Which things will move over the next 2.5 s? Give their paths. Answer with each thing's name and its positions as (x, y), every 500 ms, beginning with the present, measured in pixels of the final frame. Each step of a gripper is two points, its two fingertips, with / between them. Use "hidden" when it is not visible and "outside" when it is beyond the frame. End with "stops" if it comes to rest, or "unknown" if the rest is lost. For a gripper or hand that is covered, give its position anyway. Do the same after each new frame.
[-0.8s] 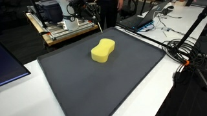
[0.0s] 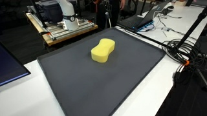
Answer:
thin white stick tool: (109, 21) (113, 23) (116, 23) (115, 19) (110, 19) (106, 19)
gripper: (109, 18)/(110, 18) (114, 23)/(114, 23) (116, 19)/(117, 19) (116, 14)/(117, 14) (109, 17)/(110, 17) (103, 13)/(104, 12)

